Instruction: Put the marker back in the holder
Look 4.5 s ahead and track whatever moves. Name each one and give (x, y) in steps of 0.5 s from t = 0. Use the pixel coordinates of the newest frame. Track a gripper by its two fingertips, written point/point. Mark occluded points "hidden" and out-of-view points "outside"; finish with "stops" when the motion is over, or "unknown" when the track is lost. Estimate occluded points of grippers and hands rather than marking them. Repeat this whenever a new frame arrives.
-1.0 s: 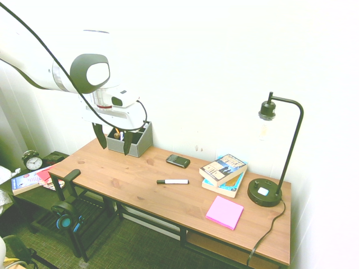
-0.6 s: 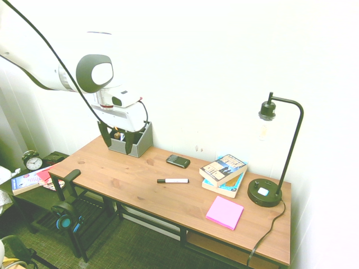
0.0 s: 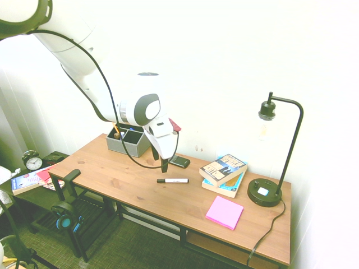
white marker with black cap: (173, 181) (173, 181) (173, 181) (173, 178) (170, 172) (154, 156) (129, 136) (124, 135) (130, 140) (130, 141)
gripper: (165, 171)/(158, 159) (166, 179)/(162, 166) (165, 182)/(161, 169) (167, 179)/(163, 171) (167, 179)/(166, 175) (144, 148)/(144, 147) (116, 124)/(116, 123) (120, 134)/(120, 133) (125, 138)/(125, 137) (124, 134)/(123, 128)

